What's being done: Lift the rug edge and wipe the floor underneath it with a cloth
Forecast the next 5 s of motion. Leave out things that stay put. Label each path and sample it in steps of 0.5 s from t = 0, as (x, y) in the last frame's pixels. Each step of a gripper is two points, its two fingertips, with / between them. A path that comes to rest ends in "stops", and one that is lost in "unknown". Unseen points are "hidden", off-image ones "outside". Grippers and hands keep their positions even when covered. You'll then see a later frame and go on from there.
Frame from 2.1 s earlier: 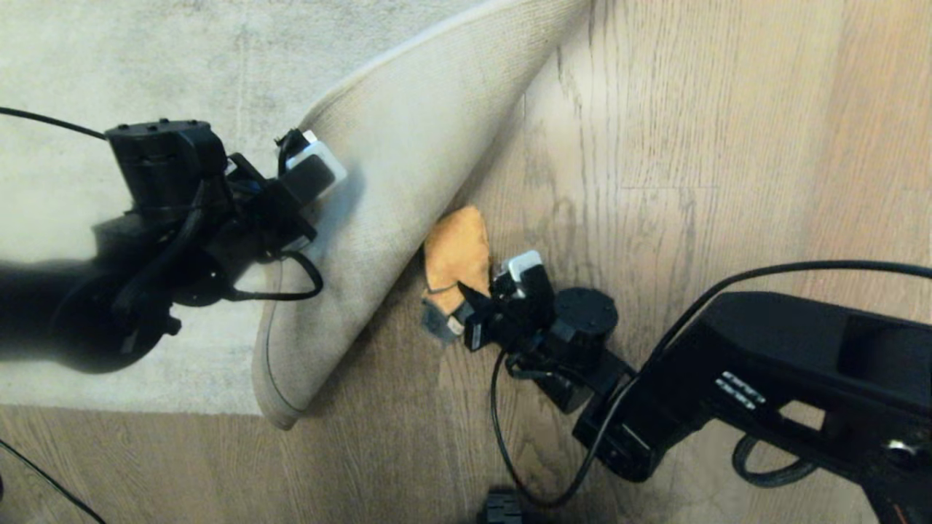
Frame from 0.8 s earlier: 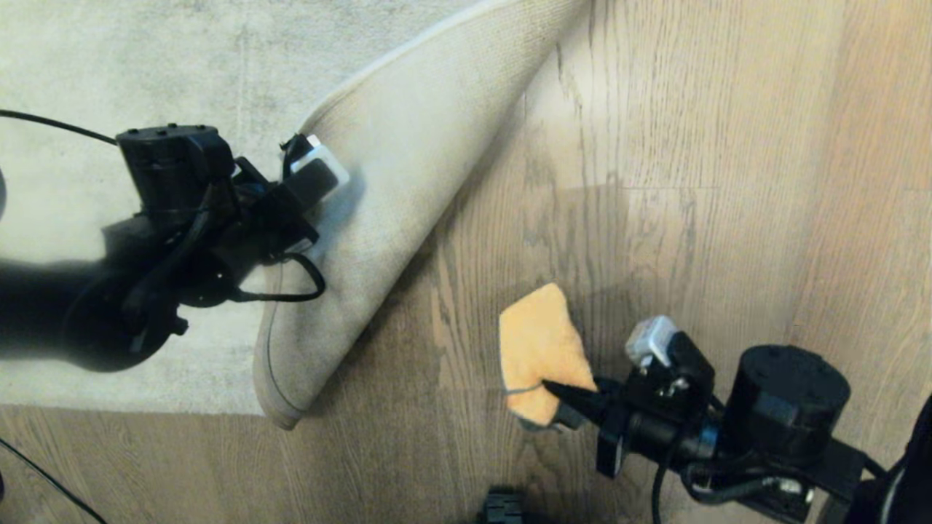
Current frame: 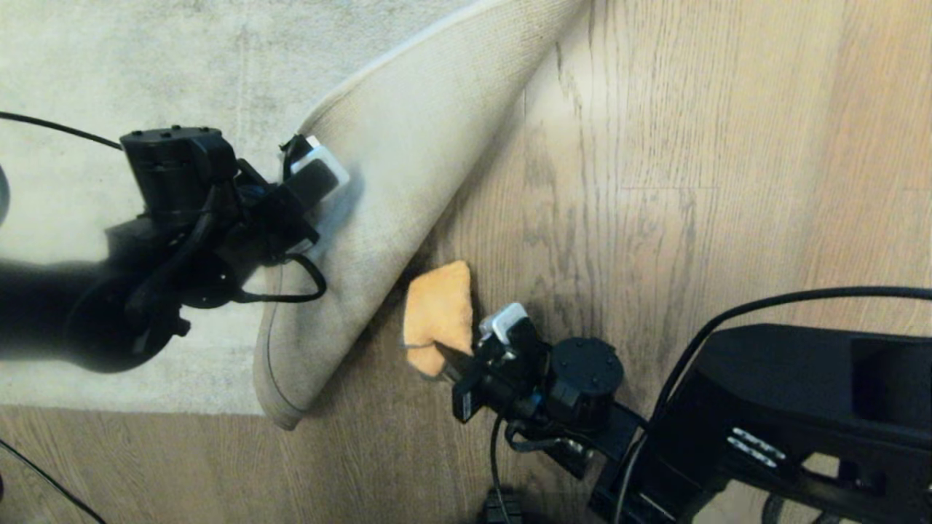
orange and grey cloth: (440, 320) (506, 249) (594, 191) (687, 271) (666, 362) (569, 343) (488, 316) (481, 255) (568, 202) (695, 164) (789, 178)
robot's left gripper: (290, 195)/(297, 202) (288, 196)/(295, 203) (288, 196)/(295, 203) (287, 195)/(294, 202) (293, 195)/(300, 202) (296, 198)/(302, 205) (298, 200)/(304, 207) (298, 205)/(304, 212) (299, 208)/(305, 215) (310, 207)/(317, 214) (312, 219)/(318, 226)
robot's right gripper: (443, 335)/(447, 332) (513, 257)/(517, 256) (601, 200)/(605, 199) (697, 278)/(701, 277) (668, 367)/(672, 365) (556, 356)/(560, 354) (487, 325)/(490, 322) (494, 253)/(497, 252) (585, 165)/(589, 165) (713, 152)/(718, 151) (796, 176)/(802, 176)

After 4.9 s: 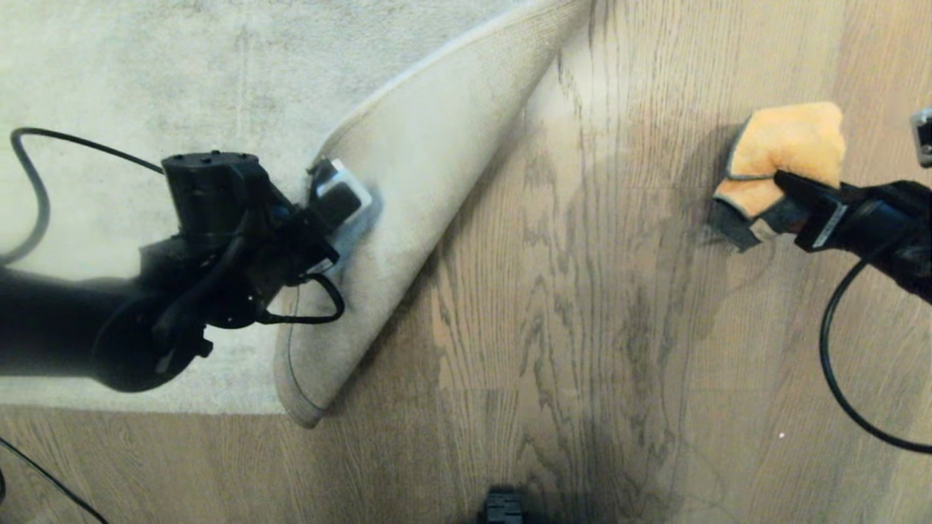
light grey rug: (243, 183) (244, 183) (245, 183) (245, 183) (245, 183) (246, 183) (247, 183) (249, 182) (253, 182) (258, 183) (264, 183)
orange and grey cloth: (779, 172) (852, 221) (886, 295) (901, 382) (915, 469) (919, 492) stops
robot's left gripper: (312, 217)/(318, 224) (311, 218)/(317, 225) (312, 217)/(318, 224) (309, 215)/(316, 222) (302, 205)/(308, 212) (296, 190)/(303, 197) (289, 170)/(297, 178) (284, 161)/(292, 169) (294, 160)/(303, 168) (296, 165)/(310, 176) (278, 143)/(341, 187)
robot's right gripper: (788, 170)/(793, 170) (862, 218)/(869, 217) outside outside outside stops

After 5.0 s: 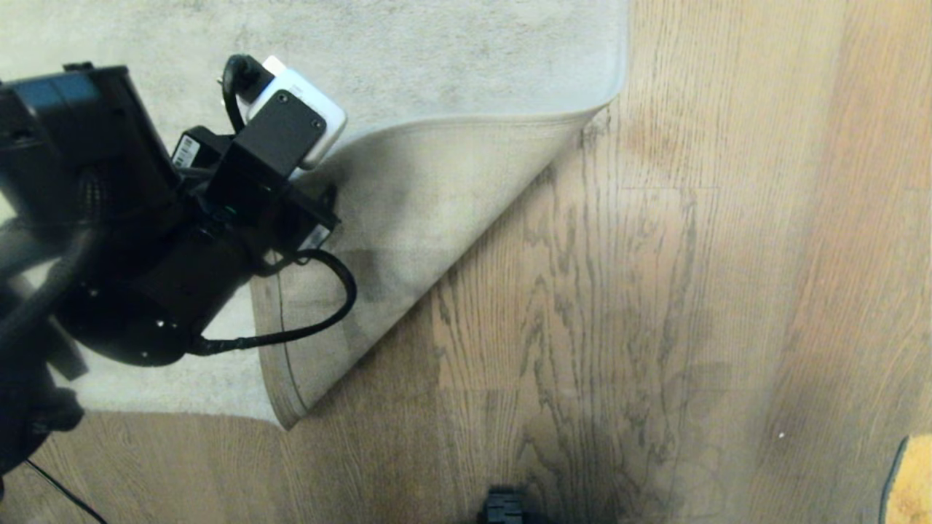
light grey rug: (264, 183) (262, 183) (262, 183) (290, 198) (306, 208) stops
robot's left gripper: (278, 143)/(341, 187) (245, 103)/(341, 156) (224, 80)/(341, 124) (221, 68)/(346, 106) (261, 124)/(375, 170) (340, 162)/(433, 210) (462, 240)/(476, 249) (531, 309)/(533, 310) (544, 369)/(546, 370) (544, 390)/(546, 391) (538, 405)/(539, 407)

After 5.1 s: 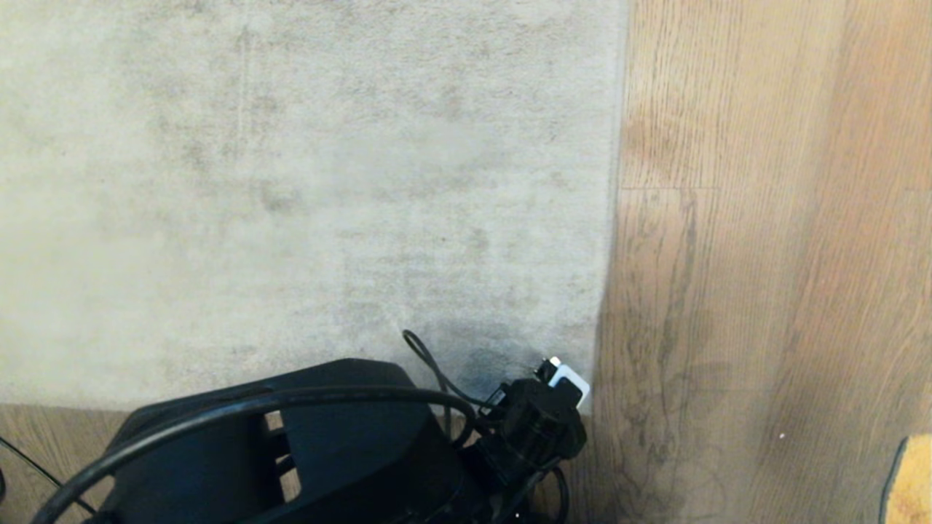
robot's left gripper: (538, 406)/(539, 407) (525, 383)/(526, 385) (521, 345)/(522, 346) (533, 301)/(535, 302) (496, 287)/(498, 287) (409, 301)/(411, 302) (271, 347)/(274, 348) (179, 434)/(182, 435) (143, 497)/(146, 498) outside outside

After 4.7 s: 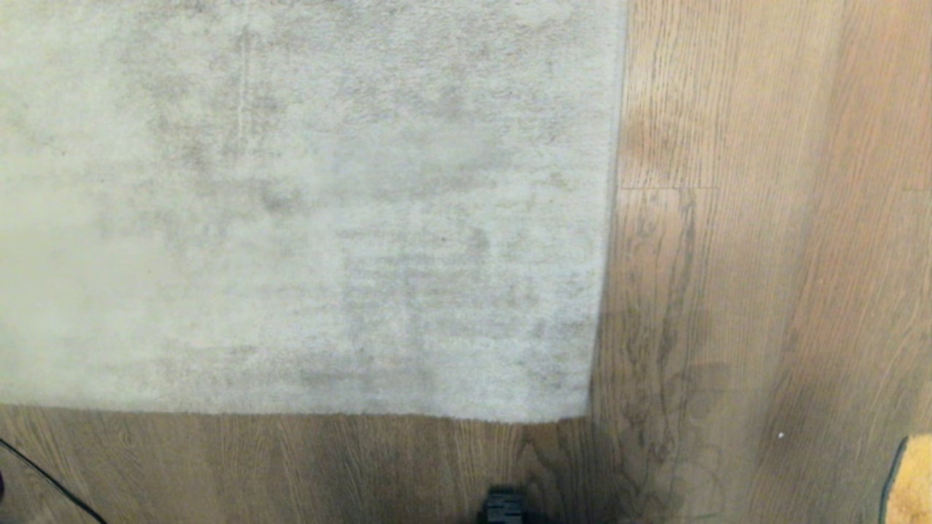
light grey rug: (306, 207) (306, 207) (306, 207) (306, 207) (306, 207) (306, 207) (306, 207) (306, 207) (287, 207) (258, 207) (228, 207)

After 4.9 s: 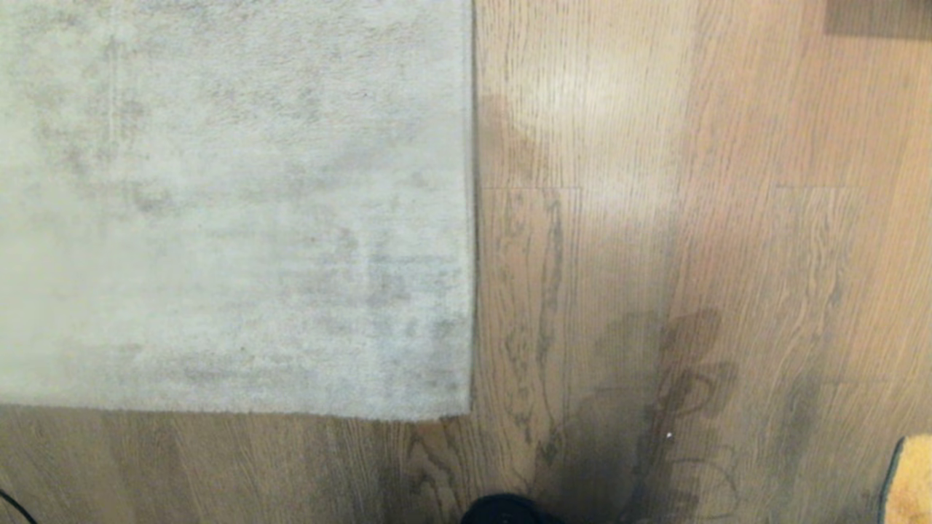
light grey rug: (237, 207) (200, 208) (169, 210) (157, 211) stops
orange and grey cloth: (917, 492) (917, 492) (917, 492) (917, 491) (917, 491) (917, 491) (917, 491) (917, 491) (917, 483) (917, 468) (876, 388)

